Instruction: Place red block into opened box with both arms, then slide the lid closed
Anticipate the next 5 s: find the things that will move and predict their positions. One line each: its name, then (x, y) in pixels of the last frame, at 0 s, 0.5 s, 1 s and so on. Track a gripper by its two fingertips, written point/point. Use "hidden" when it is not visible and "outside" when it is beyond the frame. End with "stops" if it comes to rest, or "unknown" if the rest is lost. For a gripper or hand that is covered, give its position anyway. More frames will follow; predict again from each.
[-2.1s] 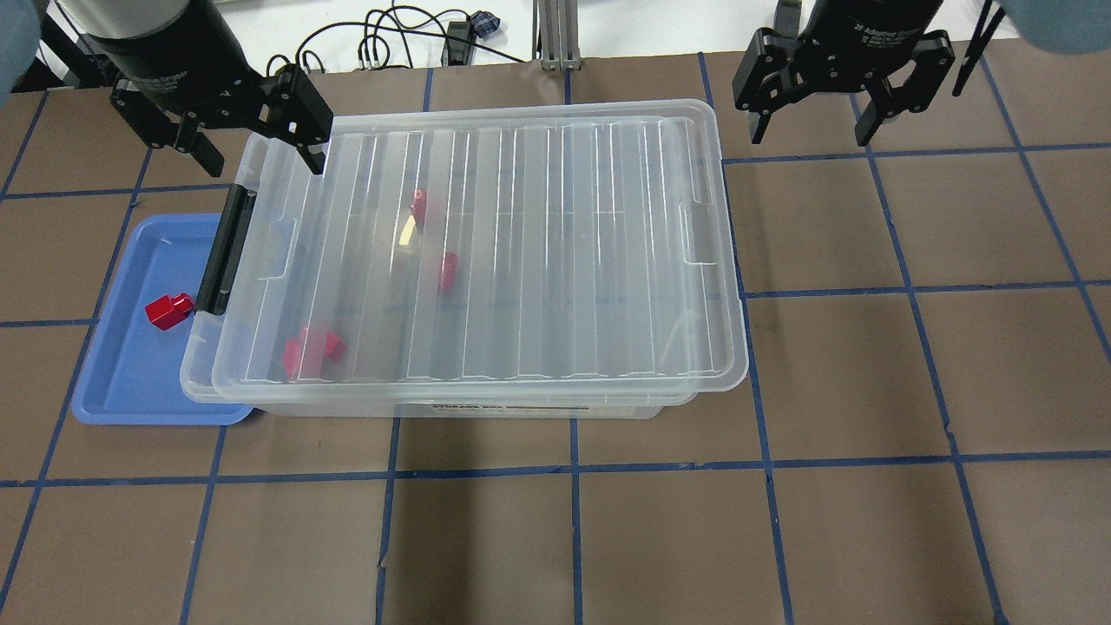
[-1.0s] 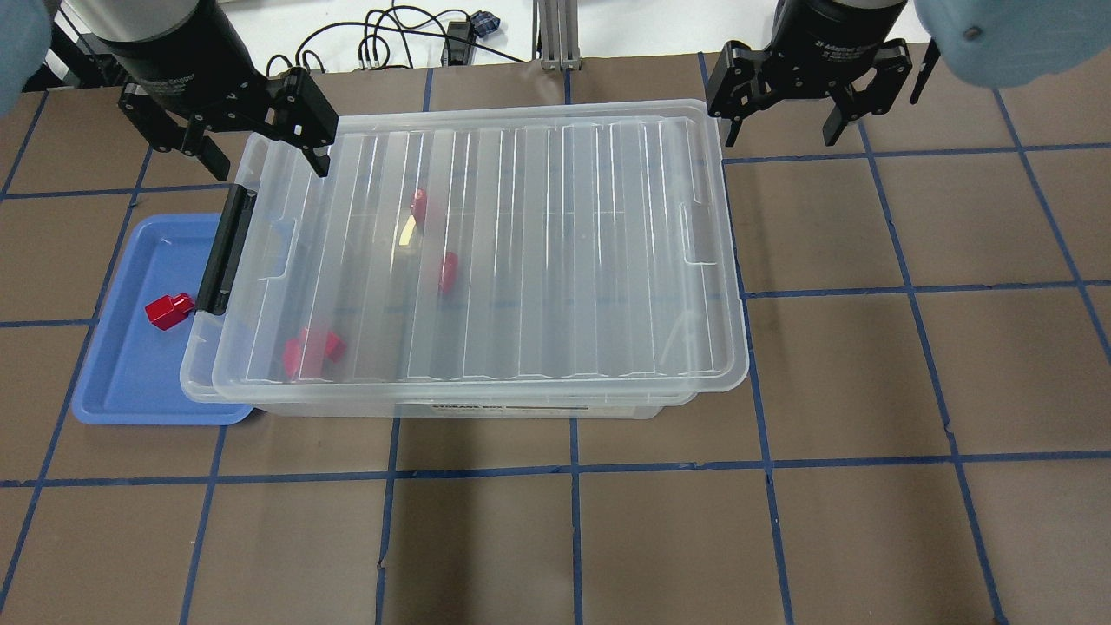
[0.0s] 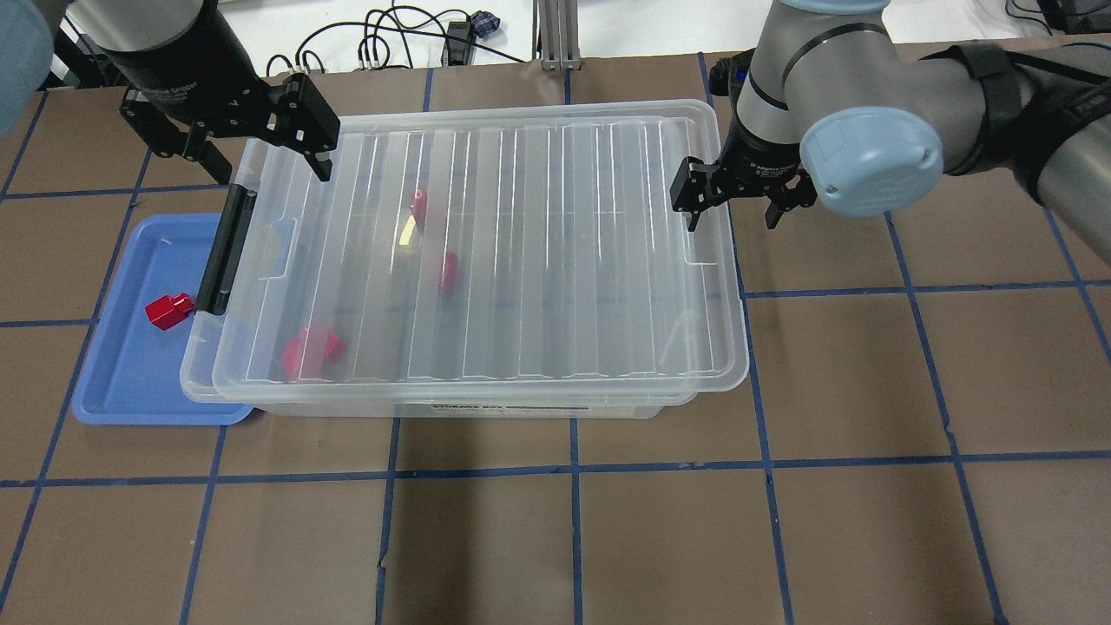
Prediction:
clear plastic lid: (486, 248) (488, 248) (505, 248) (565, 247) (626, 245) (639, 245) stops
robot's left gripper: (233, 178)/(325, 174) (233, 180)/(324, 176) (230, 180)/(322, 176) (229, 181)/(321, 178) (233, 186)/(324, 183) (212, 206)/(300, 199) (108, 255)/(190, 233) (59, 268)/(127, 256) (69, 271)/(128, 276) (134, 246)/(181, 267) (142, 256)/(182, 283)
robot's right gripper: (694, 222)/(766, 221) (701, 227)/(774, 226) (734, 217)/(809, 212) (792, 205)/(867, 200) (850, 201)/(926, 197) (861, 199)/(937, 195) (823, 154)/(901, 148) (750, 152)/(836, 144) (755, 179)/(844, 171) stops

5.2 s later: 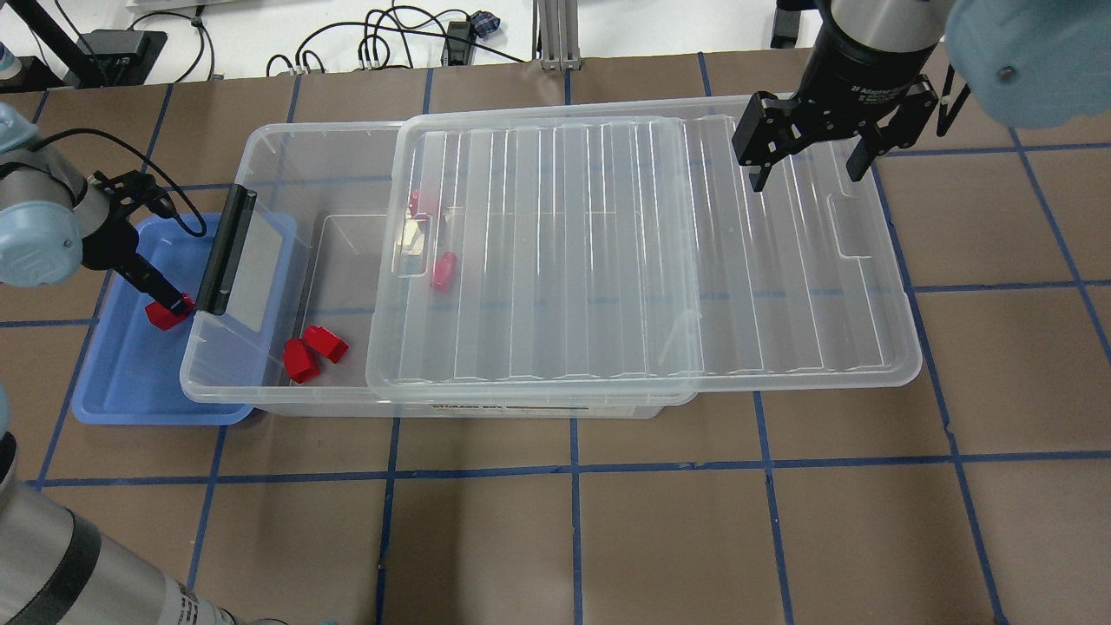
red block: (168, 311) (168, 311) (168, 311) (165, 303) (153, 262) (156, 209) (203, 194) (253, 215) (304, 236) (327, 251) (337, 268)
robot's left gripper: (146, 281)/(181, 309) (155, 305)/(183, 336) (164, 293)/(192, 323) (176, 296)/(188, 309) (161, 254)/(174, 267) (156, 187)/(173, 198) (218, 184)/(240, 189) (278, 224)/(302, 225) (306, 231)/(331, 231) (322, 243)/(346, 242) (333, 261)/(356, 260)
robot's right gripper: (758, 183)/(848, 174) (758, 183)/(848, 175) (758, 183)/(848, 174) (758, 183)/(848, 174) (758, 183)/(848, 174) (758, 183)/(848, 175) (758, 184)/(847, 175) (758, 184)/(847, 175) (758, 184)/(847, 175) (758, 184)/(847, 175) (800, 172)/(888, 163)

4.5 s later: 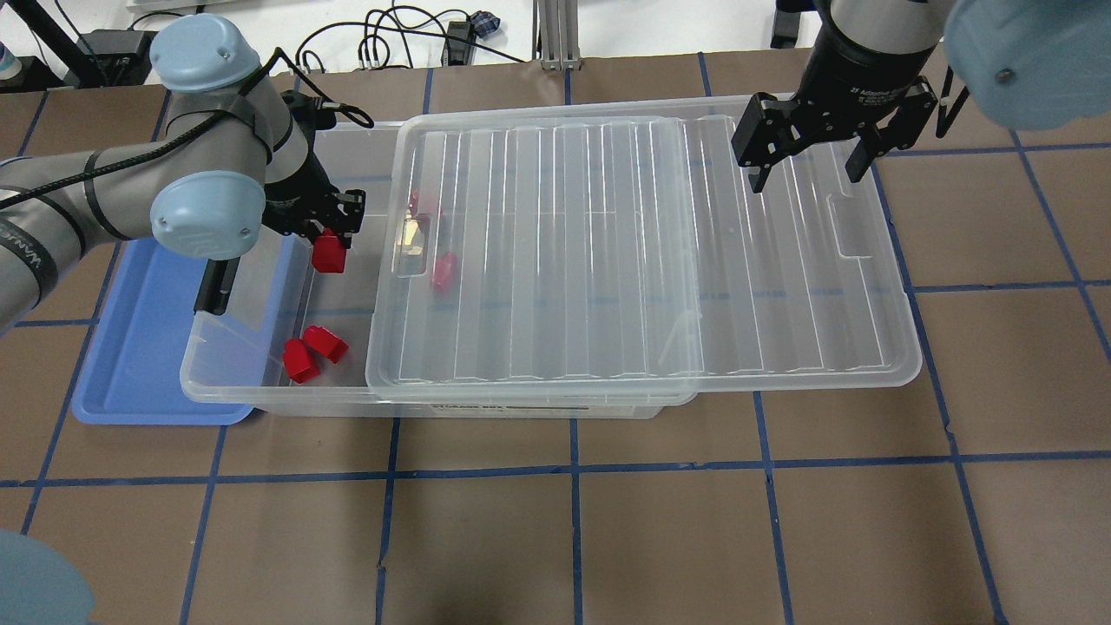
clear plastic lid: (639, 245) (639, 245) (639, 245) (639, 245) (639, 245) (633, 245) (582, 246) (513, 248) (486, 249) (467, 250) (465, 250)
red block: (328, 252) (338, 269) (340, 285) stops
robot's left gripper: (323, 244)/(347, 243) (334, 263)/(357, 261) (331, 281)/(353, 278) (336, 282)/(358, 279) (305, 253)/(365, 246) (278, 235)/(349, 229) (268, 213)/(351, 215) (247, 185)/(341, 190) (250, 188)/(342, 191) (235, 185)/(324, 183) (234, 183)/(323, 181)
robot's right gripper: (758, 184)/(847, 175) (809, 171)/(897, 161) (945, 189)/(1024, 175) (921, 226)/(991, 211) (905, 235)/(972, 222) (881, 231)/(949, 220) (830, 228)/(900, 217) (762, 226)/(832, 216) (720, 224)/(791, 213) (731, 192)/(807, 180) (738, 142)/(830, 130)

